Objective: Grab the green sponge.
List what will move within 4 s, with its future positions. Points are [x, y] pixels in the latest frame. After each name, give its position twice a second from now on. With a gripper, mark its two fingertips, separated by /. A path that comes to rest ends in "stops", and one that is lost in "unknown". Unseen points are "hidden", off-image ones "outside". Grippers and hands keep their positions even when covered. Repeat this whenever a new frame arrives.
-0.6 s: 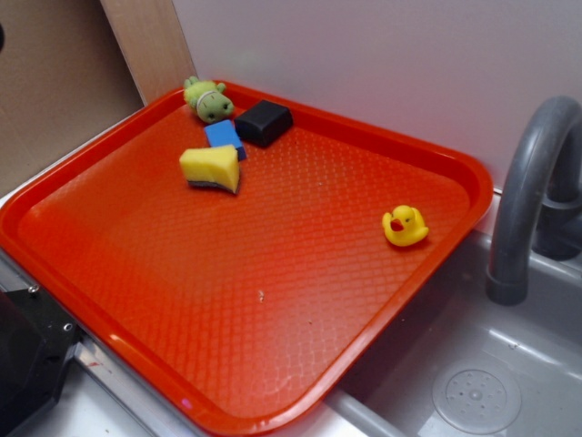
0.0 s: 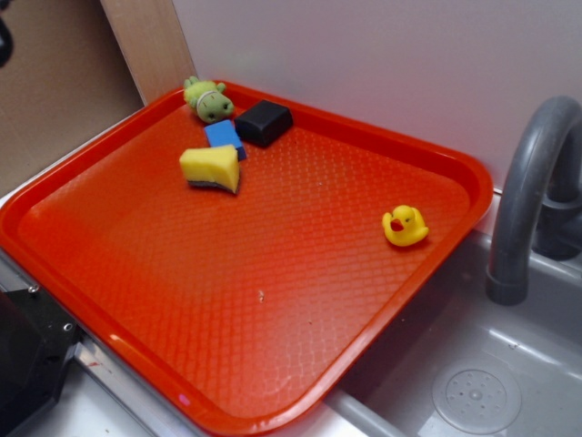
yellow sponge with dark green pad: [211, 168] [211, 168] [211, 168] [211, 168] [211, 168] [211, 170] [212, 174] [186, 125] [126, 40]
robot's right gripper: outside [38, 44]/[73, 66] [123, 56]/[137, 96] [192, 104]/[183, 149] [208, 137]/[200, 177] [217, 158]/[211, 198] [224, 178]/[219, 206] [188, 138]/[193, 159] [113, 56]/[129, 70]

